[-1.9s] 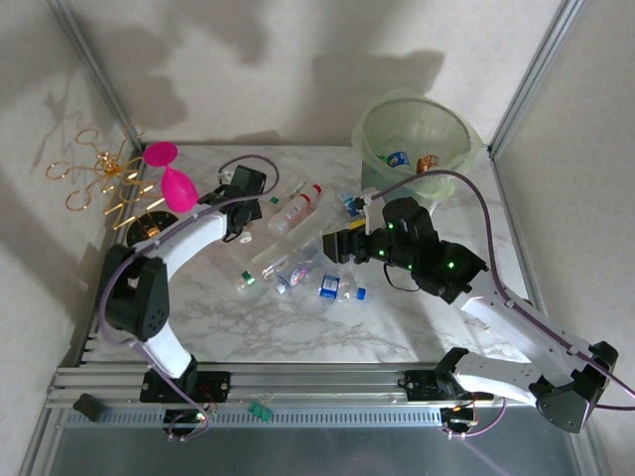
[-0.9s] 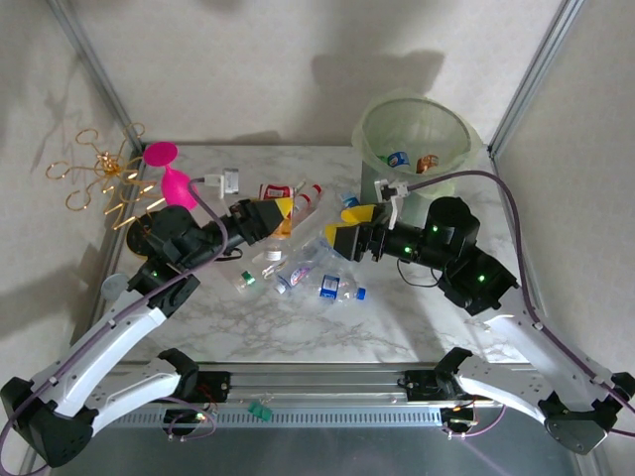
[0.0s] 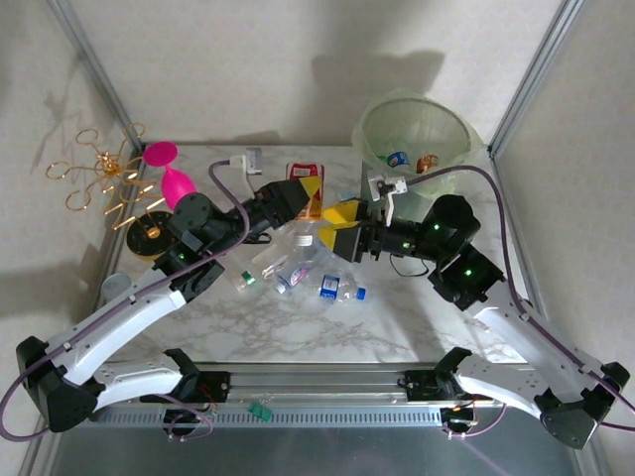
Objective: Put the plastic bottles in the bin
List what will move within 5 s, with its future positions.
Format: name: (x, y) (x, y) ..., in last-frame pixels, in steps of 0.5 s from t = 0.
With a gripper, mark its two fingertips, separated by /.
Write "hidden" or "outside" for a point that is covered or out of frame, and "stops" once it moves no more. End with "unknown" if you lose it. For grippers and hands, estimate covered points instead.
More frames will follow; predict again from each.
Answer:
red-labelled amber bottle: (304, 200) (303, 200) (302, 200) (313, 189) (372, 135) (401, 122) (407, 136) (399, 144) stops
robot's left gripper: (316, 180)/(319, 180) (315, 178)/(317, 179) (312, 177)/(317, 178) (310, 186)/(324, 188) (268, 180)/(296, 182) (260, 212)/(295, 216) (258, 218)/(294, 222) (258, 218)/(294, 222) (257, 219)/(294, 223) (250, 216)/(285, 221) (222, 226)/(260, 222)
robot's right gripper: (319, 232)/(323, 215) (302, 240)/(303, 229) (297, 236)/(297, 231) (298, 235)/(300, 231) (340, 180)/(346, 180) (399, 137)/(407, 142) (396, 153)/(403, 158) (387, 156)/(403, 167) (390, 142)/(412, 158) (397, 141)/(419, 153) (363, 198)/(382, 197)

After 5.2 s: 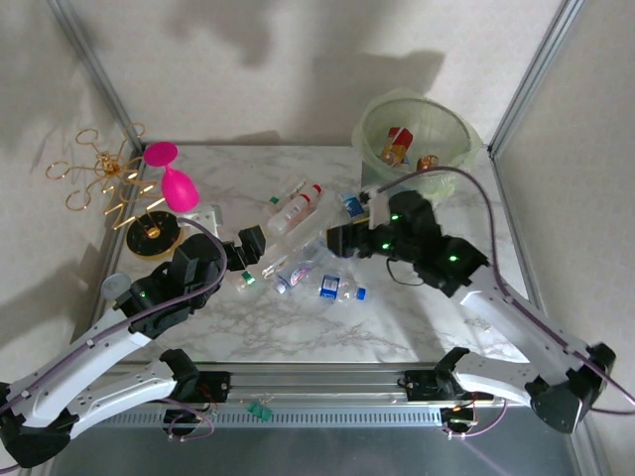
clear bottle with blue cap: (335, 289) (335, 289) (332, 293) (329, 297) (325, 302) (324, 298) (330, 284) (345, 261) (363, 225) (384, 184) (417, 133)
robot's left gripper: (216, 233)/(255, 227) (210, 233)/(249, 226) (216, 231)/(255, 224) (226, 228)/(264, 223) (232, 228)/(270, 223) (234, 228)/(271, 224) (239, 219)/(276, 214) (247, 216)/(282, 209) (264, 216)/(296, 210) stops
robot's right gripper: (327, 234)/(350, 227) (311, 287)/(337, 273) (315, 294)/(339, 279) (314, 303)/(335, 289) (315, 301)/(329, 292) (314, 299)/(327, 290) (313, 288)/(327, 280) (328, 260)/(342, 253) (347, 226)/(361, 223) (361, 185)/(374, 185) (401, 116)/(417, 119)

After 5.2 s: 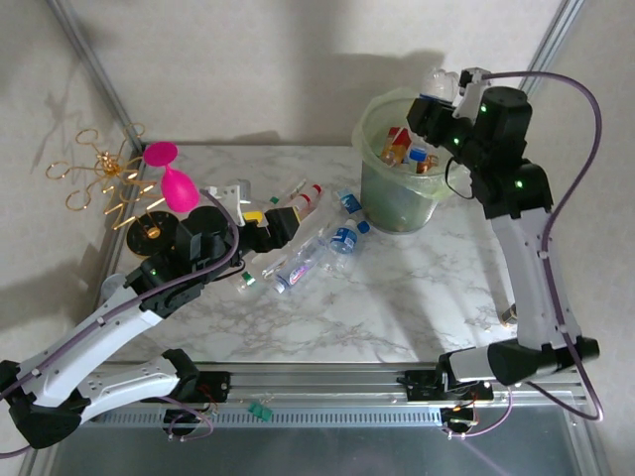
clear bottle with blue cap: (431, 112) (421, 121) (402, 135) (384, 142) (382, 148) stops
robot's left gripper: (263, 213)/(295, 210) (268, 214)/(301, 212) (270, 219)/(303, 217) (271, 221)/(304, 220) (263, 216)/(298, 215) (251, 213)/(286, 212) (251, 220)/(285, 216) (245, 227)/(280, 221) (238, 235)/(272, 225) (241, 236)/(272, 226) (246, 234)/(276, 224)
robot's right gripper: (415, 106)/(432, 110) (408, 113)/(425, 119) (389, 126)/(404, 135) (371, 133)/(393, 145) (380, 123)/(407, 134) (379, 118)/(405, 126) (329, 172)/(353, 174) (282, 248)/(310, 237) (306, 248)/(334, 244) (327, 243)/(358, 248) (330, 248)/(357, 252)

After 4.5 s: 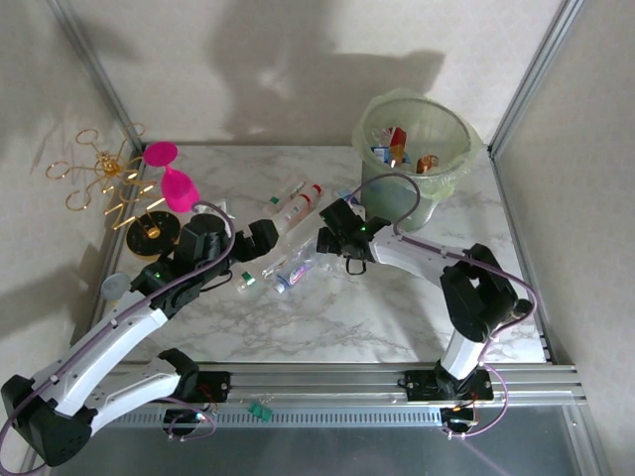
blue-labelled bottle with white cap: (341, 244) (342, 246) (342, 247) (342, 247) (339, 245) (325, 219) (353, 162) (418, 123) (428, 129) (421, 143) (421, 155)
robot's right gripper: (327, 243)/(357, 248) (330, 248)/(357, 252) (332, 250)/(351, 253) (330, 249)/(347, 252) (331, 250)/(348, 252) (308, 229)/(324, 227) (339, 163)/(358, 163) (405, 128)/(423, 135) (418, 130)/(435, 137) (409, 149)/(426, 156) (409, 141)/(436, 151)

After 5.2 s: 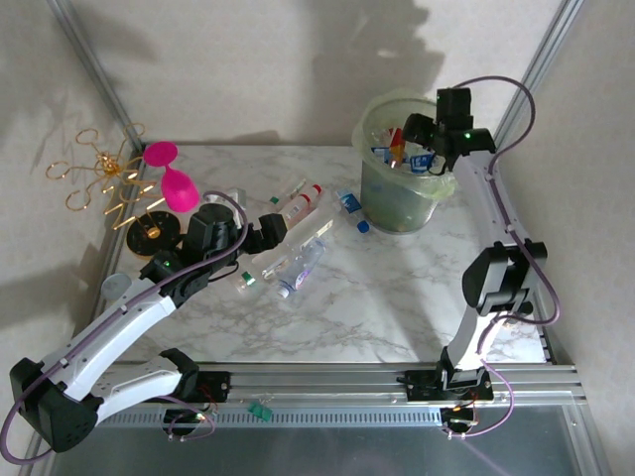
clear bottle with purple-red label: (302, 267) (302, 267) (302, 267) (302, 267) (302, 267) (302, 267) (303, 267) (304, 267) (308, 269) (307, 263) (320, 241)
robot's left gripper: (248, 226)/(281, 220) (249, 217)/(282, 211) (249, 221)/(280, 211) (244, 237)/(275, 227) (240, 248)/(272, 237) (232, 247)/(264, 235) (230, 247)/(262, 236) (229, 247)/(262, 236) (230, 247)/(262, 236) (229, 247)/(262, 236) (229, 237)/(263, 226)
robot's right gripper: (412, 130)/(441, 141) (393, 130)/(426, 138) (368, 164)/(399, 165) (309, 205)/(338, 200) (288, 241)/(320, 237) (291, 259)/(320, 262) (294, 259)/(319, 268) (298, 257)/(320, 266) (303, 260)/(317, 267) (307, 258)/(320, 263) (300, 240)/(313, 244)

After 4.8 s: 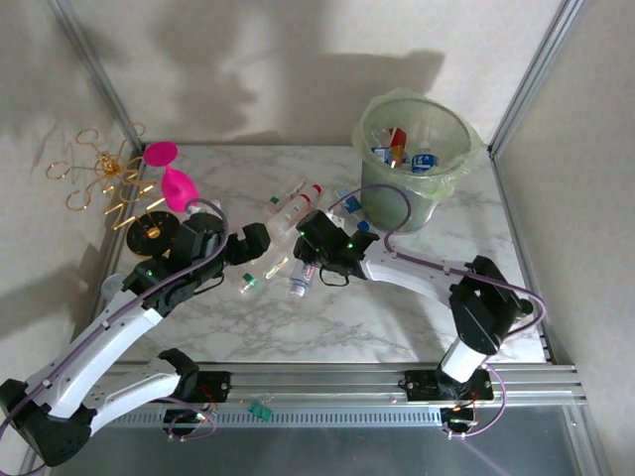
clear bottle with purple-red label: (307, 259) (340, 216) (372, 172) (395, 154) (415, 141) (436, 129) (419, 142) (411, 150) (408, 154) stops
robot's left gripper: (228, 241)/(262, 231) (229, 236)/(263, 225) (233, 234)/(267, 224) (246, 230)/(279, 221) (258, 225)/(291, 217) (262, 224)/(295, 217) (264, 223)/(297, 216) (265, 213)/(298, 206) (250, 215)/(285, 208) (233, 243)/(268, 233) (240, 257)/(275, 251)
robot's right gripper: (302, 249)/(315, 254) (305, 216)/(319, 219) (362, 161)/(375, 166) (402, 116)/(415, 123) (453, 103)/(465, 112) (431, 117)/(443, 124) (408, 140)/(420, 146) (407, 122)/(436, 133) (404, 117)/(433, 129) (355, 183)/(384, 186) (340, 207)/(367, 203)

